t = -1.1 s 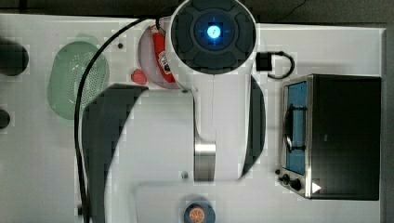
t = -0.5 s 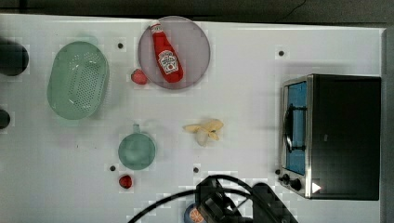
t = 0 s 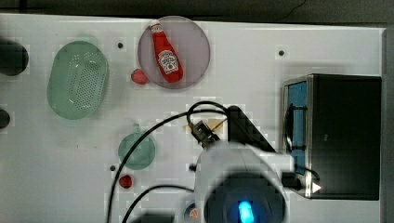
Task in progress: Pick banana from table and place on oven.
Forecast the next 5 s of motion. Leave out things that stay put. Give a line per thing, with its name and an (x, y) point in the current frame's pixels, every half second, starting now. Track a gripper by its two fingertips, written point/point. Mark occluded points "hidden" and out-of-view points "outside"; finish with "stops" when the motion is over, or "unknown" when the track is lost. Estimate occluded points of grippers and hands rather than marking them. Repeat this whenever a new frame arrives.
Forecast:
peeled toy banana: (205, 131) (205, 131) (205, 131) (207, 131) (210, 130) (212, 122) (230, 114) (280, 126) (318, 146) hidden hidden
gripper: (232, 166)/(207, 135) (222, 152)/(203, 129) (213, 143)/(196, 124) (215, 144)/(201, 129) (212, 134)/(206, 127) (213, 128)/(206, 119) (231, 130)/(221, 117) (283, 142)/(275, 128) (340, 156)/(331, 144) (354, 141)/(344, 132) (355, 139)/(334, 122)

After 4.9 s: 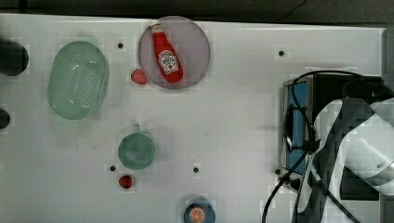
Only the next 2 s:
gripper: (353, 136)/(336, 123) (360, 139)/(332, 118) (374, 166)/(336, 139) (279, 162)/(239, 129) (200, 173)/(166, 144)

